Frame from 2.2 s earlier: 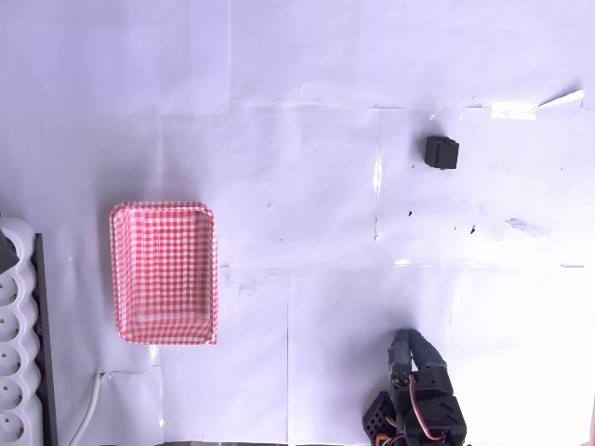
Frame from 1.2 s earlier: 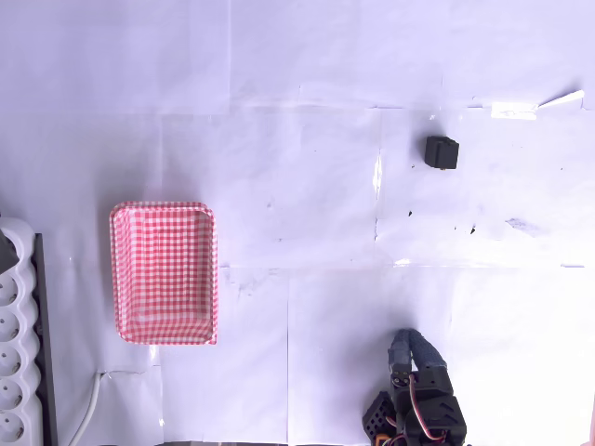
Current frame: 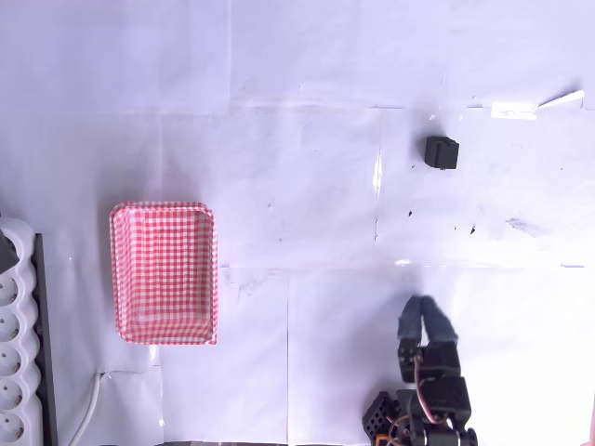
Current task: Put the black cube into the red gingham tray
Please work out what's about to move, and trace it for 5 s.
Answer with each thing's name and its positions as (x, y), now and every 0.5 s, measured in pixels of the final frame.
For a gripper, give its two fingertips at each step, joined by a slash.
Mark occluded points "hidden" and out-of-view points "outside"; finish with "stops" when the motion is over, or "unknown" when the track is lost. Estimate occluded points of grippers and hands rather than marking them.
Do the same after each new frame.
robot gripper: (416, 297)/(427, 297) (398, 274)/(434, 270) (380, 252)/(441, 244) (369, 227)/(451, 216) (383, 196)/(468, 187) (387, 179)/(470, 169) (390, 162)/(470, 153) (390, 152)/(470, 144) (387, 147)/(467, 138) (394, 141)/(463, 135) (422, 130)/(458, 134)

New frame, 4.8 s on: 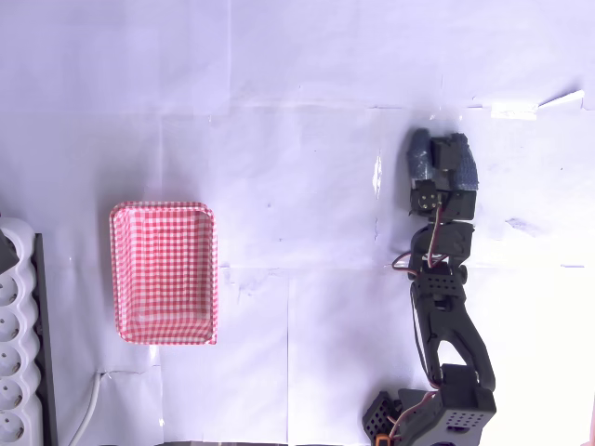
black cube: (443, 153) (444, 149) (303, 231) (244, 249) (185, 266) (152, 278) stops
robot gripper: (422, 130)/(458, 135) (422, 129)/(457, 134) (286, 234)/(316, 211) (224, 255)/(255, 230) (162, 276)/(194, 250) (122, 291)/(156, 258) (184, 269)/(210, 250) (318, 263)/(328, 260) (412, 313)/(422, 314) (409, 331)/(418, 331) (409, 331)/(418, 331)

